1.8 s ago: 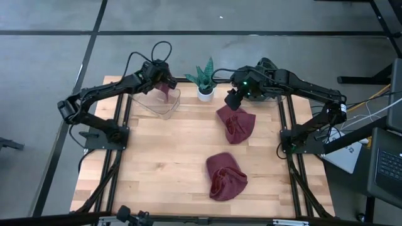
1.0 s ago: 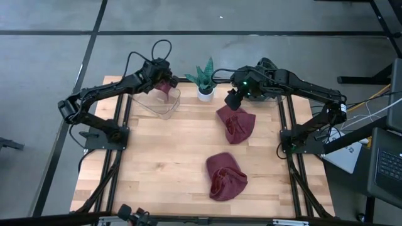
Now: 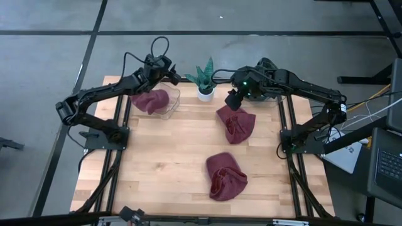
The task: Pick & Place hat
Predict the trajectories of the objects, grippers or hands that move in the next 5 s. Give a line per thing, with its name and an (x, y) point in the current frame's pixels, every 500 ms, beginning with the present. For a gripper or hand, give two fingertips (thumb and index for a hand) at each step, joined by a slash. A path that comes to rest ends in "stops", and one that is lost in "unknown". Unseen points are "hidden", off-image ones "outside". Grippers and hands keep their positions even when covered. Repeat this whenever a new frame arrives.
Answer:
robot's left gripper: (169, 59)/(175, 65) (161, 73)/(166, 81) (149, 105)/(151, 113) (143, 114)/(145, 122) (141, 109)/(144, 117) (145, 109)/(148, 117) (141, 108)/(145, 115) (144, 110)/(144, 110) (148, 107)/(148, 107) (140, 115)/(144, 118) (138, 114)/(142, 118)
robot's right gripper: (229, 92)/(234, 85) (230, 93)/(235, 86) (230, 96)/(234, 88) (229, 95)/(233, 87) (228, 95)/(232, 87) (228, 95)/(232, 87) (228, 95)/(232, 87) (228, 96)/(231, 88) (227, 97)/(231, 89) (226, 101)/(230, 92) (226, 101)/(229, 93)

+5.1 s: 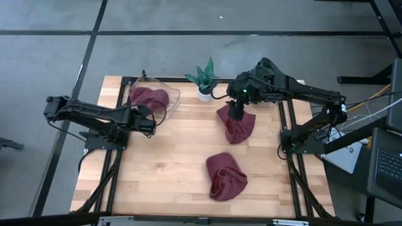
robot's left gripper: (140, 114)/(144, 118) (143, 111)/(147, 115) (147, 108)/(147, 108) (149, 94)/(149, 94) (153, 93)/(153, 93) (147, 105)/(149, 107) (145, 106)/(148, 112) (145, 111)/(147, 116) (145, 108)/(148, 113) (145, 110)/(148, 114) (146, 114)/(150, 119)

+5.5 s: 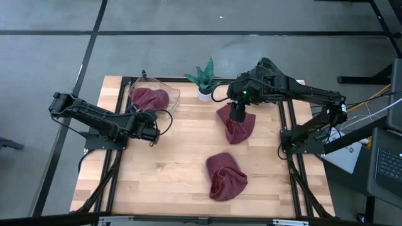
maroon baseball cap: (150, 100) (150, 100) (150, 100) (149, 95) (148, 90) (148, 90) (149, 93) (151, 96) (153, 100) stops
robot's left gripper: (148, 113)/(152, 117) (148, 111)/(151, 115) (150, 111)/(152, 113) (154, 98)/(154, 98) (162, 89)/(162, 89) (164, 83)/(164, 83) (163, 75)/(163, 75) (161, 83)/(161, 83) (157, 107)/(157, 107) (148, 112)/(148, 116) (149, 111)/(150, 116)

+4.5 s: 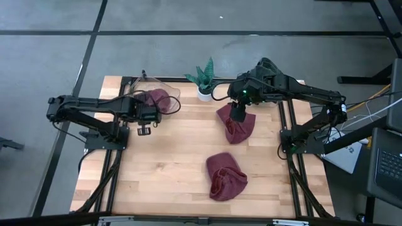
robot's left gripper: (148, 112)/(148, 117) (149, 111)/(150, 116) (152, 114)/(153, 119) (153, 114)/(155, 118) (151, 114)/(153, 119) (150, 113)/(152, 117) (152, 110)/(152, 110) (153, 94)/(153, 94) (151, 93)/(151, 93) (150, 116)/(151, 118) (145, 117)/(148, 122)
robot's right gripper: (228, 104)/(231, 95) (228, 103)/(231, 94) (228, 102)/(231, 94) (231, 104)/(233, 95) (231, 104)/(234, 96) (231, 105)/(234, 96) (231, 104)/(234, 97) (230, 105)/(234, 98) (230, 106)/(234, 98) (236, 108)/(239, 100) (234, 108)/(236, 99)

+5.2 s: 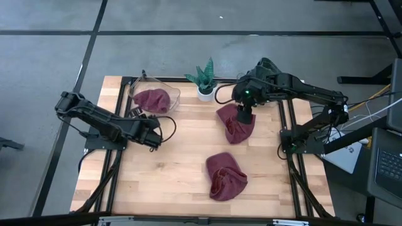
maroon baseball cap: (151, 101) (151, 101) (151, 101) (151, 101) (151, 100) (150, 98) (149, 97) (150, 93) (154, 86) (157, 79) (160, 79)
robot's left gripper: (147, 118)/(149, 124) (147, 118)/(149, 124) (151, 117)/(153, 122) (152, 109)/(154, 114) (151, 108)/(153, 112) (152, 104)/(152, 104) (149, 91)/(149, 91) (157, 84)/(157, 84) (162, 69)/(162, 69) (167, 66)/(167, 66) (173, 70)/(173, 70)
robot's right gripper: (234, 107)/(236, 99) (239, 106)/(240, 97) (242, 102)/(243, 93) (242, 102)/(243, 93) (242, 102)/(243, 93) (241, 102)/(243, 93) (239, 101)/(242, 92) (238, 101)/(242, 93) stops

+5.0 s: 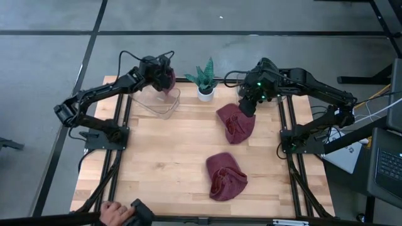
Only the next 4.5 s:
human hand: (130, 220)/(134, 208) (133, 220)/(136, 207) (131, 218)/(134, 203) (129, 215)/(131, 201) (127, 214)/(128, 200) (124, 216)/(124, 203) (118, 221)/(117, 208) (115, 224)/(114, 212) outside outside
robot's left gripper: (173, 70)/(173, 70) (171, 73)/(171, 74) (173, 68)/(173, 71) (171, 62)/(170, 69) (167, 55)/(167, 62) (165, 59)/(165, 66) (164, 56)/(164, 64) (162, 60)/(163, 67) (179, 84)/(180, 92) (184, 110)/(185, 119)
robot's right gripper: (239, 102)/(244, 95) (239, 101)/(244, 94) (239, 102)/(244, 95) (241, 102)/(245, 96) (241, 103)/(246, 96) (242, 103)/(246, 97) (242, 103)/(246, 97) (242, 103)/(246, 97) (240, 113)/(244, 105) (245, 134)/(248, 125)

